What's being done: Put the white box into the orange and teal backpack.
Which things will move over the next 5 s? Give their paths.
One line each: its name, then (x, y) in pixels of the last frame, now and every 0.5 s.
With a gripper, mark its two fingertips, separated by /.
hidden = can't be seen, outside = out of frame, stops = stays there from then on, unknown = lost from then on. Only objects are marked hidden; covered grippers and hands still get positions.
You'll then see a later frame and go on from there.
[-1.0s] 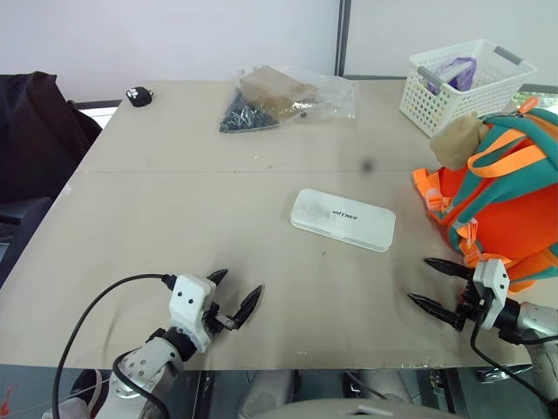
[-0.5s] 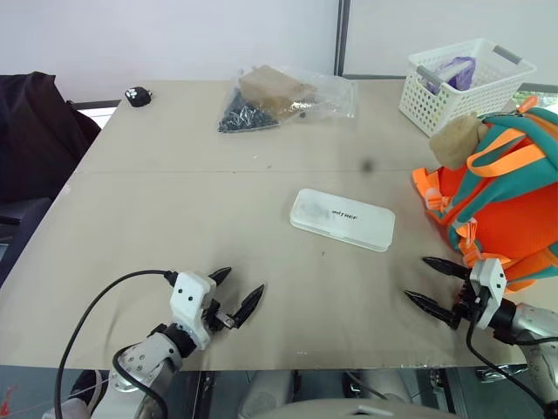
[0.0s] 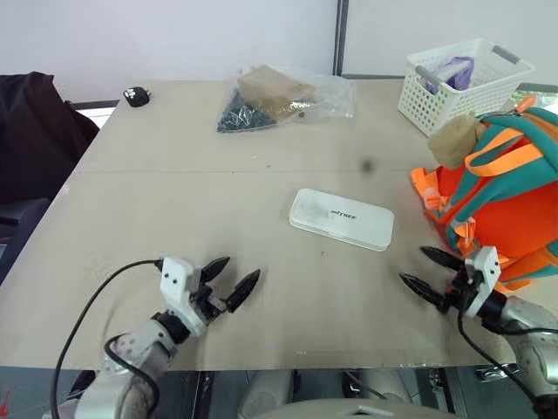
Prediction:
white box: (343, 220) (336, 219) (330, 219) (323, 216) (319, 213) (294, 213) (285, 217) (270, 192) (254, 159) (248, 140) (324, 134)
orange and teal backpack: (506, 197) (501, 192) (497, 189) (497, 189) (497, 189) (490, 177) (488, 172) (454, 168) (413, 163) (380, 160) (384, 158)
tan plush keychain: (458, 141) (449, 139) (441, 136) (441, 136) (441, 136) (433, 134) (439, 113) (404, 128) (361, 147) (326, 161) (314, 155)
left gripper: (230, 257)/(261, 269) (257, 228)/(278, 225) (282, 206)/(298, 194) (291, 210)/(304, 200) (300, 212)/(307, 207) (276, 216)/(282, 210) (268, 220)/(272, 215) (254, 201)/(258, 195) (239, 176)/(244, 170) (234, 161)/(239, 155) (314, 149)/(319, 145)
right gripper: (398, 273)/(419, 248) (390, 247)/(400, 232) (381, 224)/(384, 218) (375, 221)/(378, 215) (371, 223)/(372, 216) (437, 207)/(480, 197) (447, 117)/(478, 122) (429, 121)/(442, 121) (397, 128)/(406, 124) (371, 134)/(378, 127) (373, 144)/(381, 135)

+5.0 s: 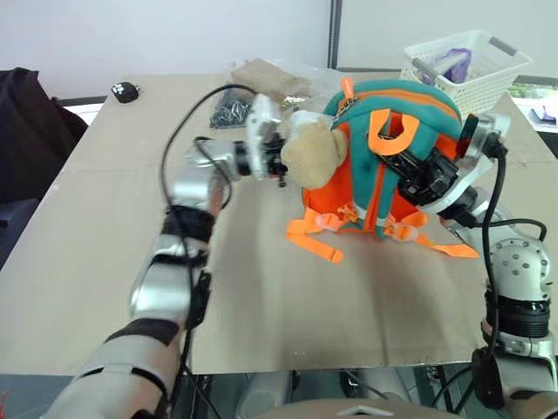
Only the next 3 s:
orange and teal backpack: (384, 158) (380, 161) (387, 163) (382, 166) (379, 169) stops
tan plush keychain: (314, 155) (298, 147) (316, 162) (304, 164) (286, 174) (278, 198) (282, 200)
left gripper: (314, 149)/(319, 145) (320, 137)/(326, 141) (266, 121)/(291, 137) (290, 148)/(315, 165) (279, 173)/(290, 178) (262, 203)/(277, 217) (230, 241)/(249, 269)
right gripper: (373, 144)/(381, 135) (363, 150)/(371, 142) (364, 149)/(372, 142) (358, 150)/(366, 143) (354, 151)/(362, 145) (362, 179)/(371, 168) (390, 286)/(404, 254)

